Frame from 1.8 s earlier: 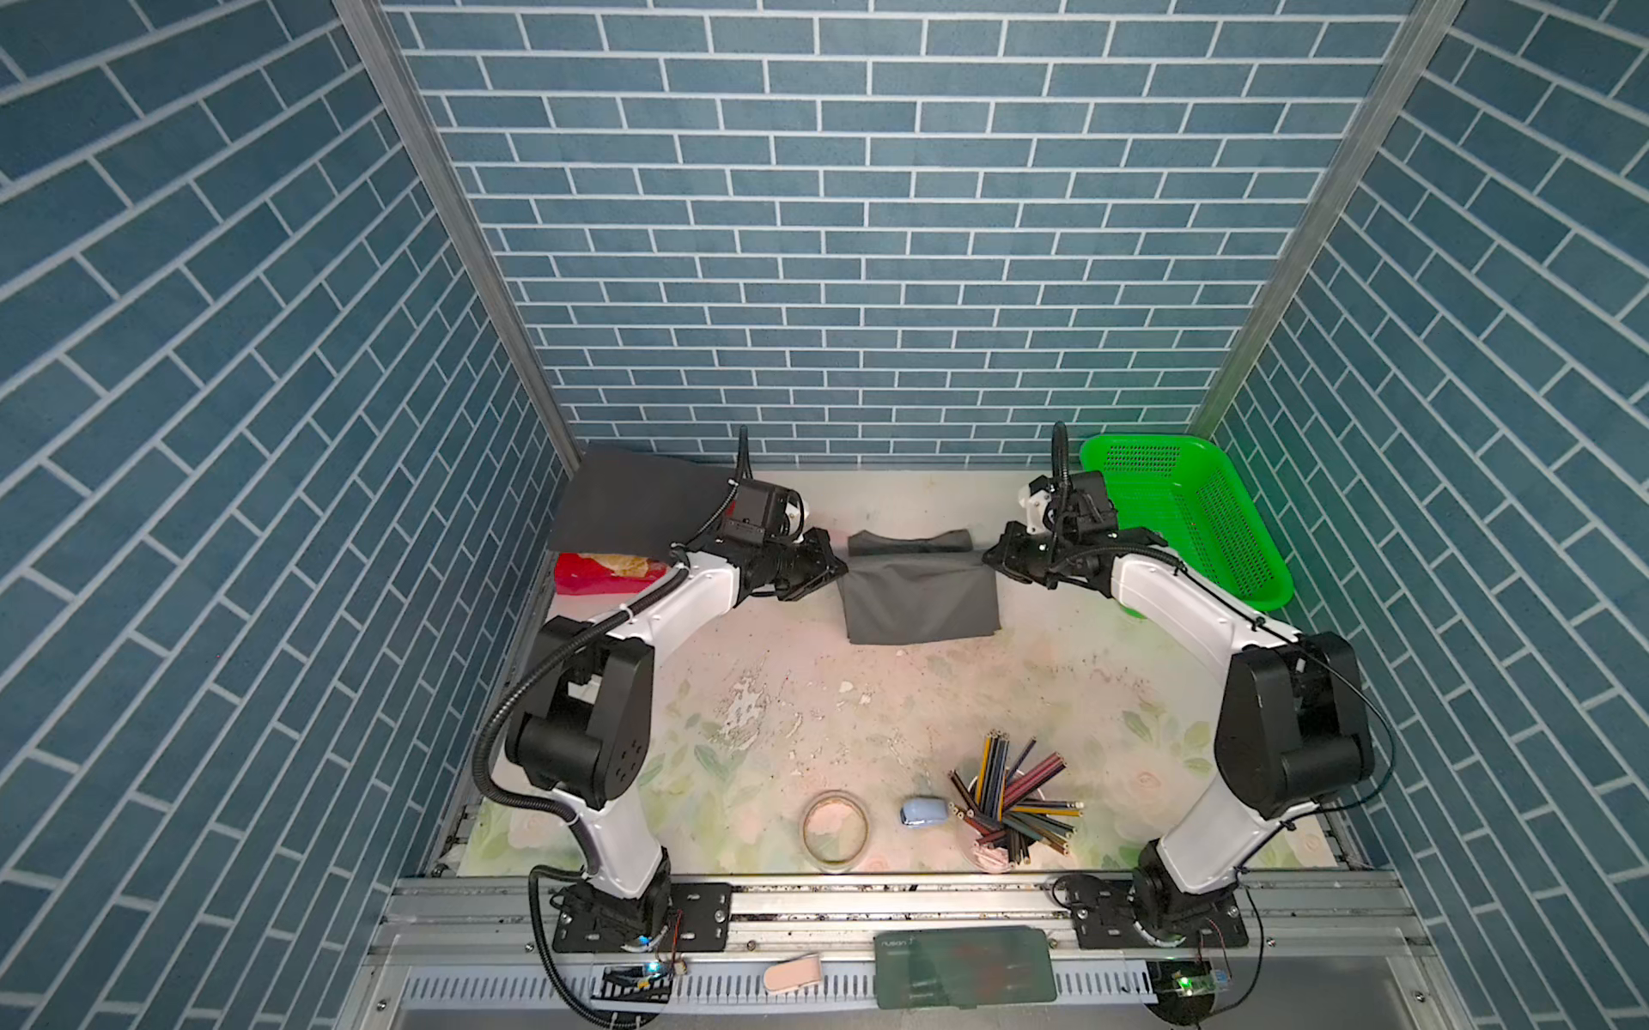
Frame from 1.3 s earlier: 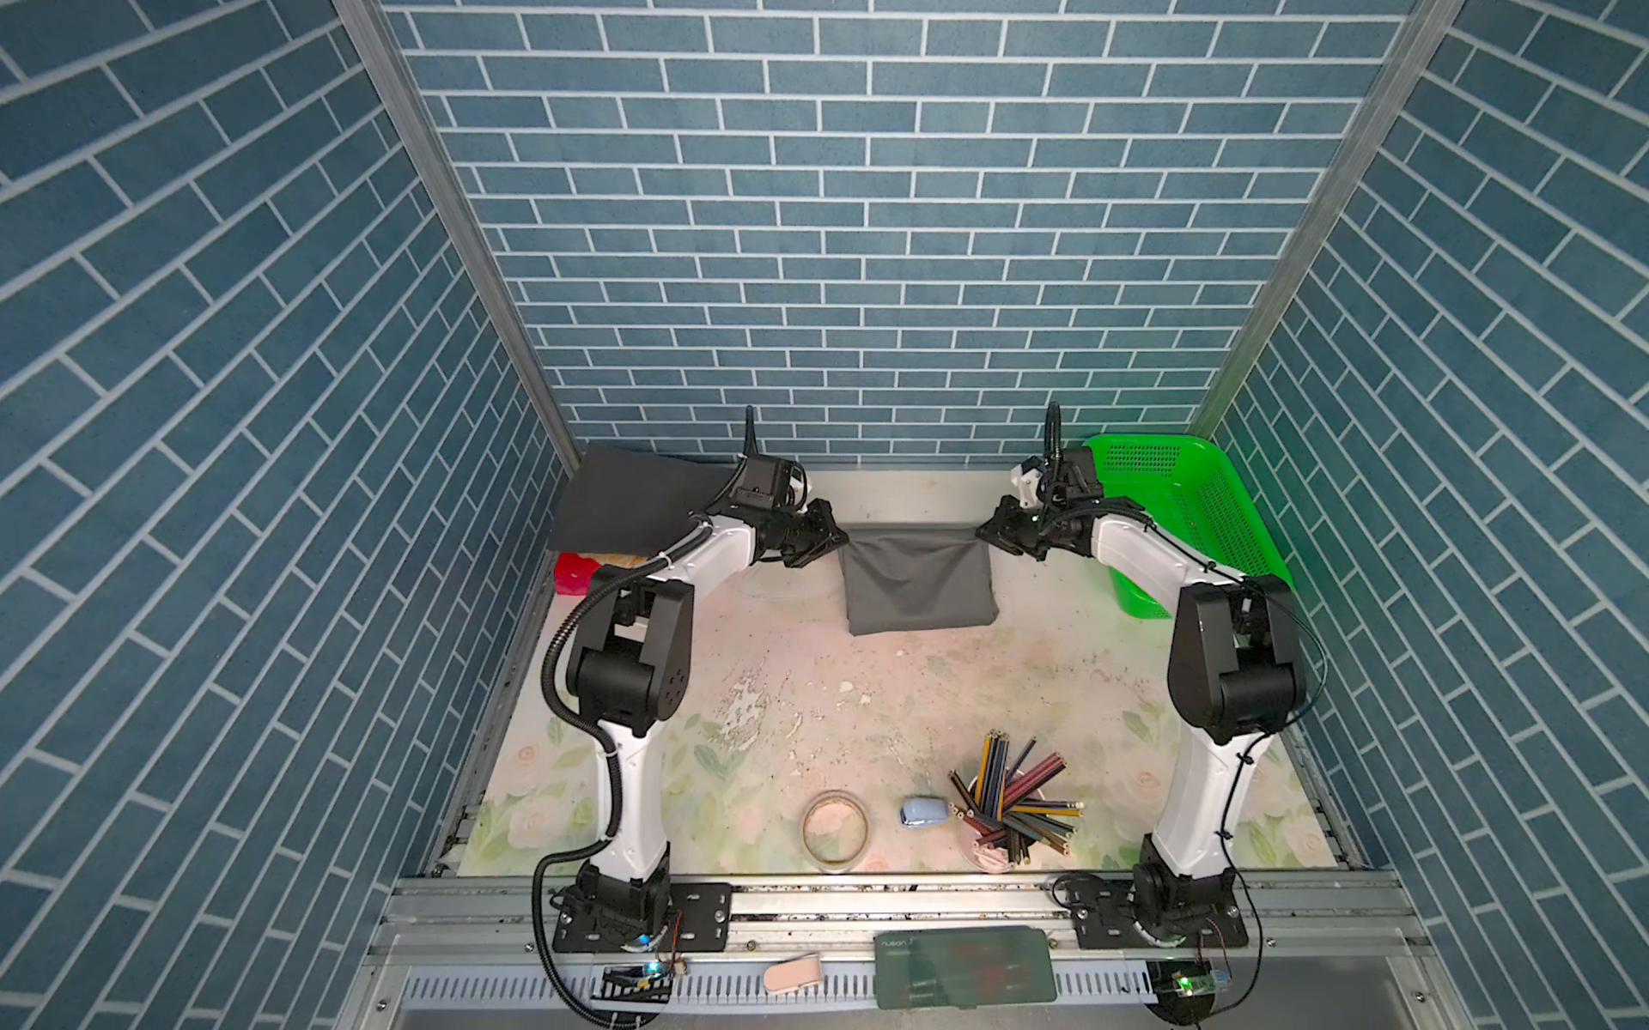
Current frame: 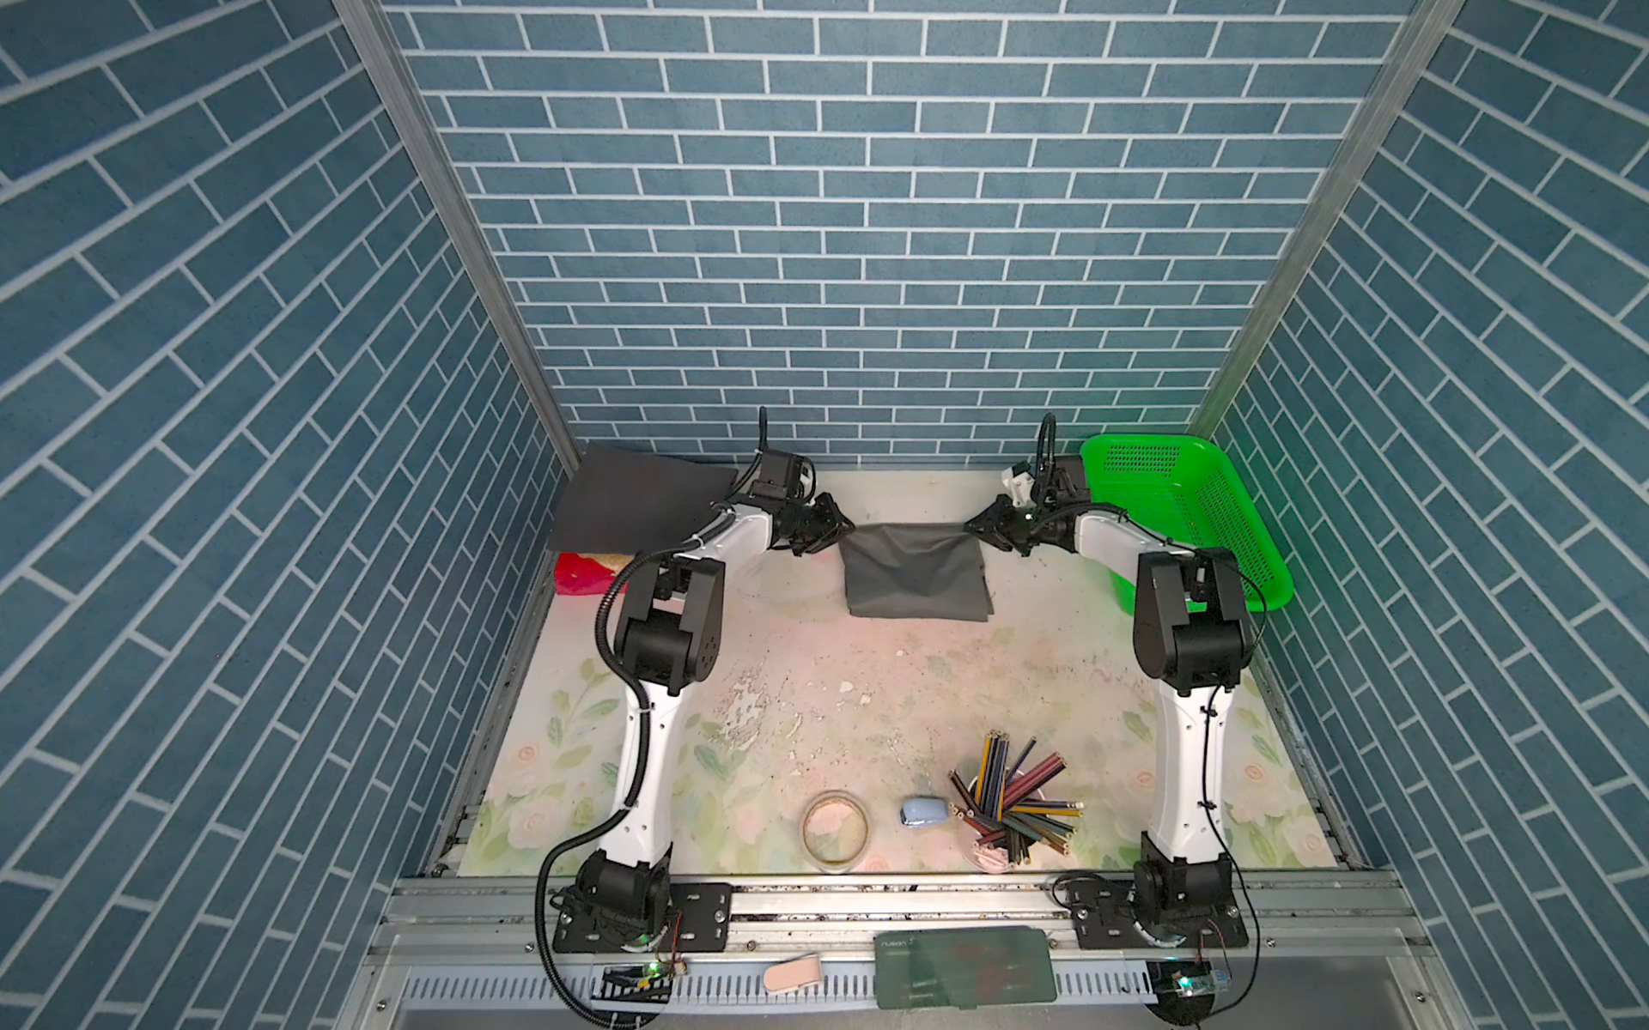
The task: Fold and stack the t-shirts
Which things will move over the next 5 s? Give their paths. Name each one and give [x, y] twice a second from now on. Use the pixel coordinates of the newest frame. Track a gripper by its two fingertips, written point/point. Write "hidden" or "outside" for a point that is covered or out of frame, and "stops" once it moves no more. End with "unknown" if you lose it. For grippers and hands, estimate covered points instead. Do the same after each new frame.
robot's left gripper: [845, 529]/[854, 522] [838, 545]/[866, 517] [884, 586]/[901, 556] [862, 616]/[878, 588] [859, 551]/[879, 525] [867, 582]/[884, 553] [861, 593]/[879, 565] [845, 574]/[872, 551] [837, 539]/[871, 522] [837, 577]/[874, 562] [854, 577]/[883, 573]
robot's right gripper: [965, 525]/[969, 528] [965, 520]/[984, 539] [938, 564]/[956, 586] [954, 585]/[970, 607] [959, 516]/[975, 537] [917, 528]/[931, 551] [935, 501]/[948, 524] [946, 499]/[962, 523] [931, 568]/[950, 593] [952, 567]/[978, 589] [970, 563]/[996, 586]

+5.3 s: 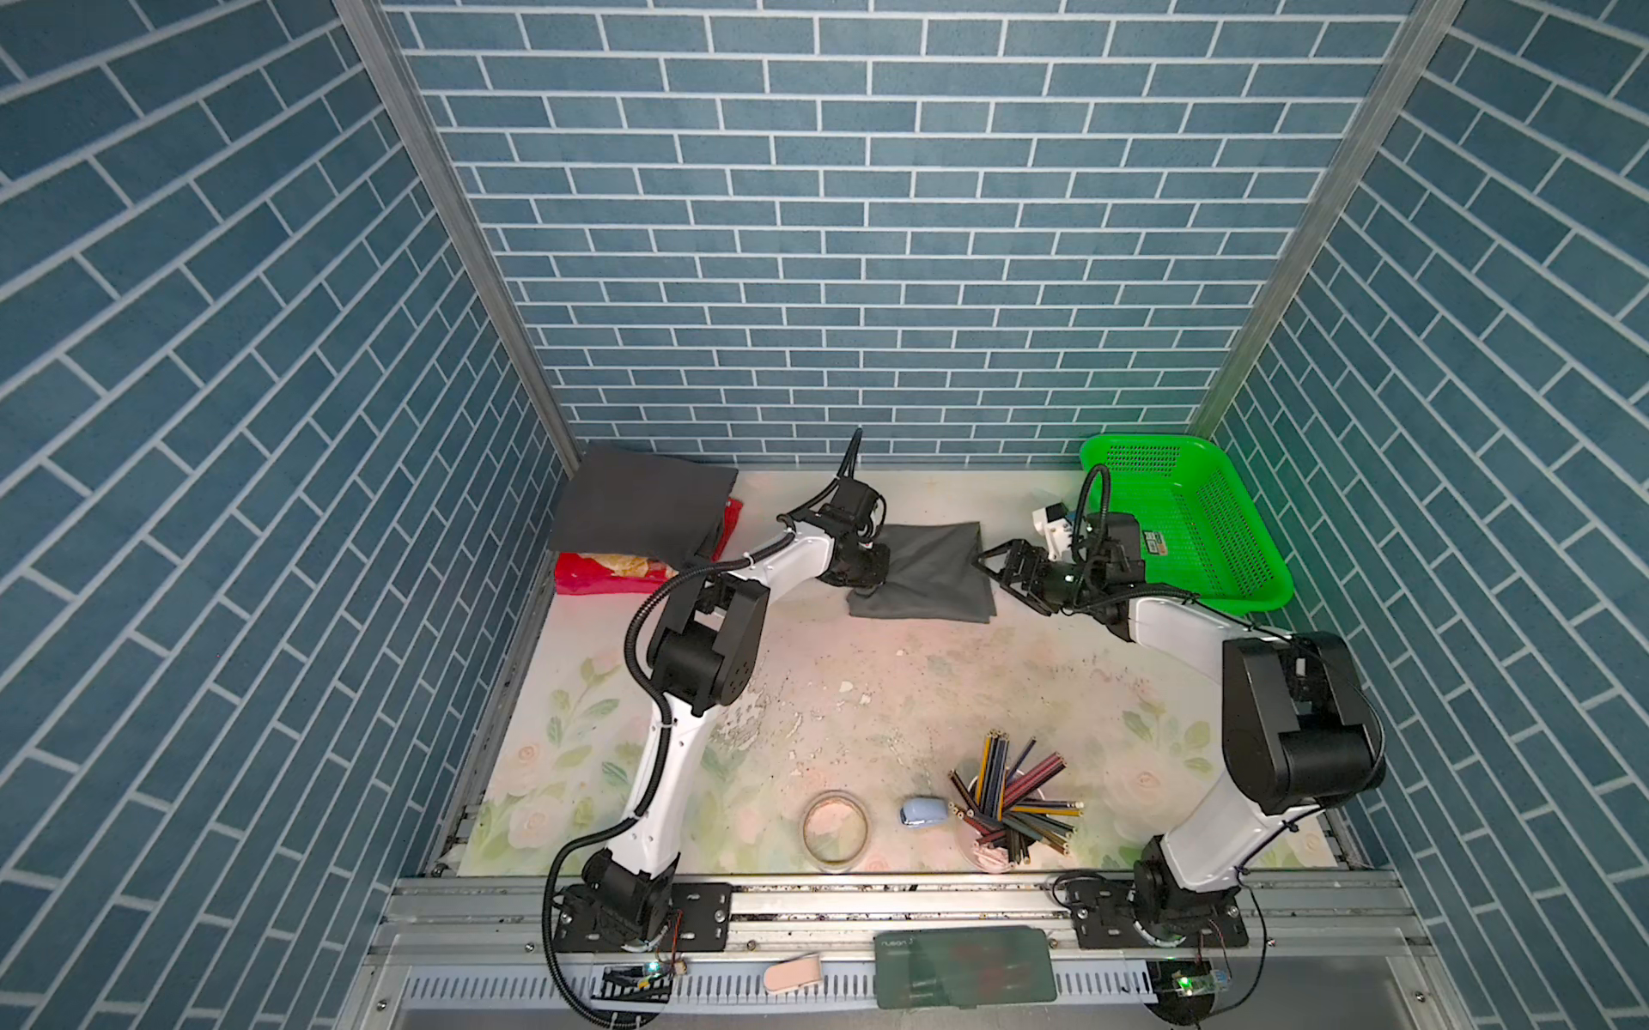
dark grey t-shirt: [920, 572] [885, 565] [817, 543] [746, 515] [695, 496] [665, 495] [655, 498] stops
robot's left gripper: [878, 573]/[879, 573] [842, 550]/[845, 551] [782, 503]/[784, 505] [717, 474]/[720, 476] [658, 449]/[661, 451] [605, 456]/[608, 457] [605, 468]/[608, 469] [562, 444]/[617, 455] [580, 462]/[638, 456] [616, 598]/[669, 581] [624, 611]/[675, 594]
robot's right gripper: [974, 560]/[1000, 582] [966, 562]/[999, 577] [909, 547]/[946, 551] [853, 536]/[892, 533] [842, 535]/[882, 532] [817, 538]/[857, 534] [810, 547]/[850, 544] [835, 549]/[879, 544] [1017, 537]/[1076, 544] [1105, 619]/[1173, 635] [1123, 611]/[1191, 632]

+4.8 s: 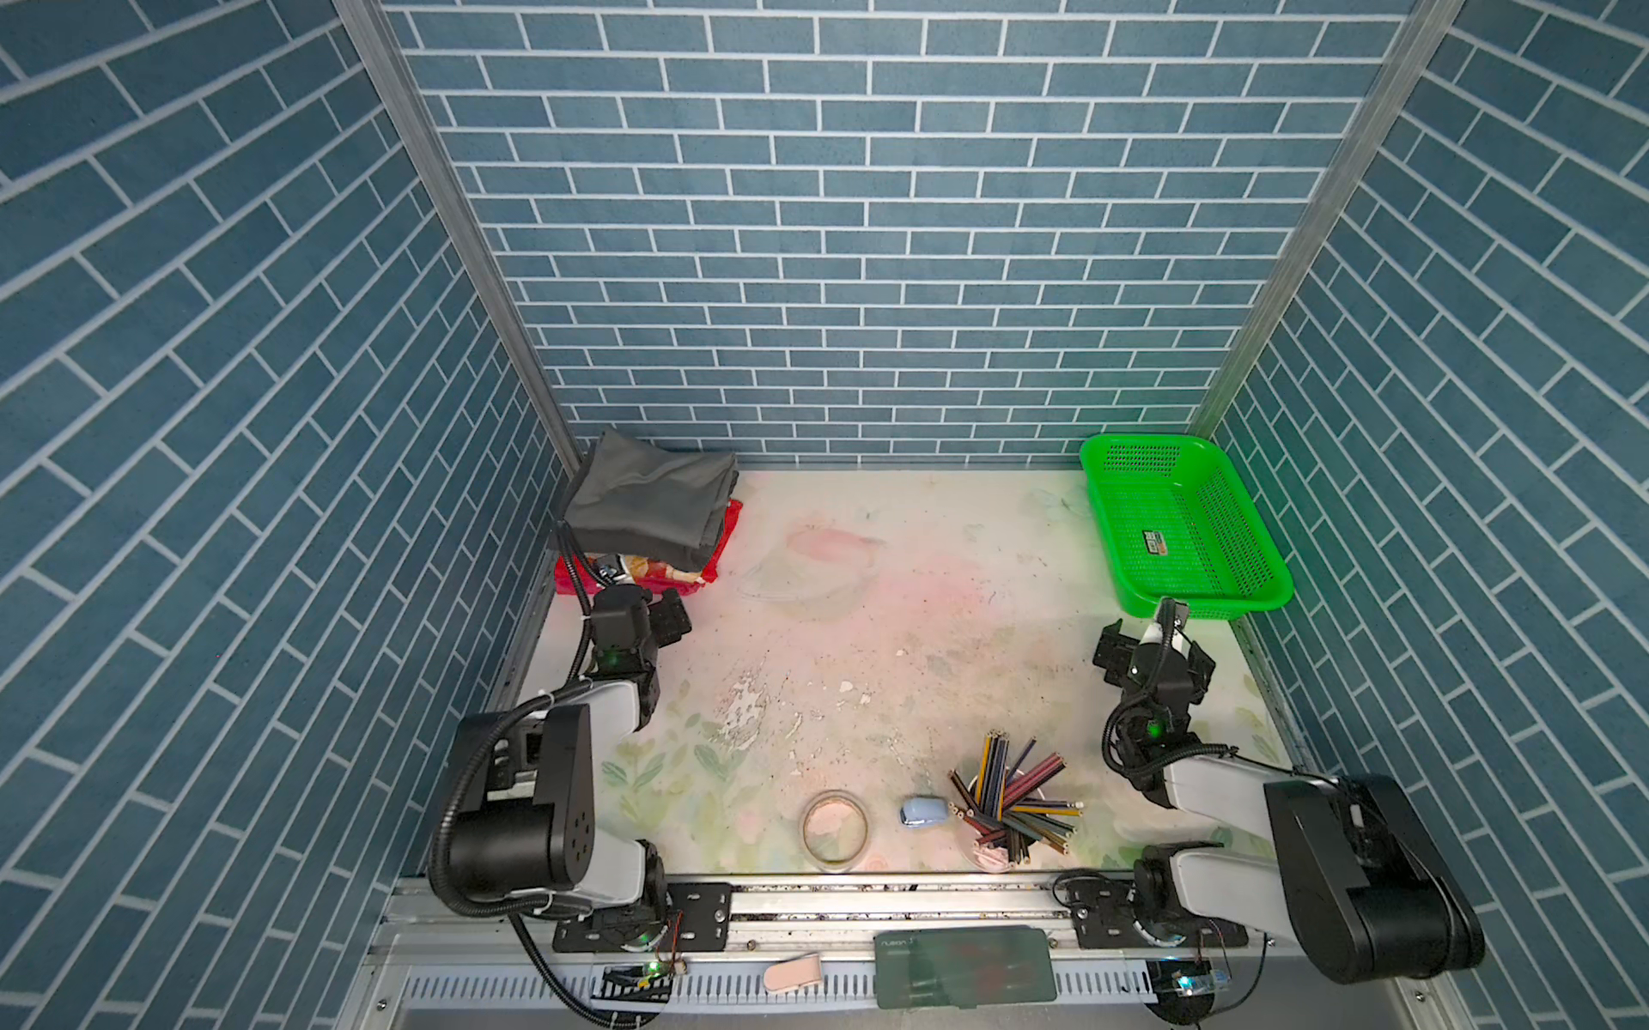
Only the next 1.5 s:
robot's left gripper: [621, 610]/[672, 591] [615, 600]/[668, 585] [660, 628]/[715, 626] [649, 599]/[705, 596]
robot's right gripper: [1122, 624]/[1190, 645] [1128, 604]/[1196, 626] [1112, 608]/[1181, 623] [1112, 601]/[1178, 614]

